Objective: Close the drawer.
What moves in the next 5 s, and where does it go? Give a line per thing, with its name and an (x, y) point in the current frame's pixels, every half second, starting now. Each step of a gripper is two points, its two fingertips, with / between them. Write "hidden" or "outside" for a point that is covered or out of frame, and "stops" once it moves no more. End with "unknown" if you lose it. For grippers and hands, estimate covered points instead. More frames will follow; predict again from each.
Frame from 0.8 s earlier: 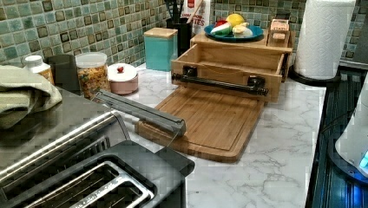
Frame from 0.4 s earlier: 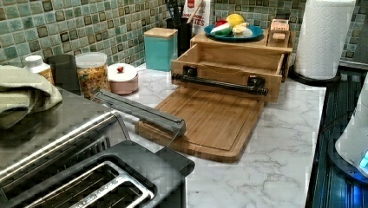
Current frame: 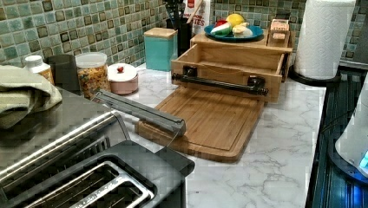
wooden drawer with black handle: (231, 70) (231, 70) (231, 70) (231, 70) (231, 70) (231, 70) (233, 68) (237, 63) (241, 57) (243, 54) (243, 53)
black robot gripper: (175, 31)/(178, 29) (176, 44)/(179, 42) (177, 57)/(179, 55) (182, 78)/(185, 76) (197, 98)/(200, 96) (208, 103)/(210, 101) (214, 97)/(216, 95) (220, 88)/(222, 86) (226, 76)/(228, 74) (229, 71)/(230, 69) (228, 71)/(230, 68)

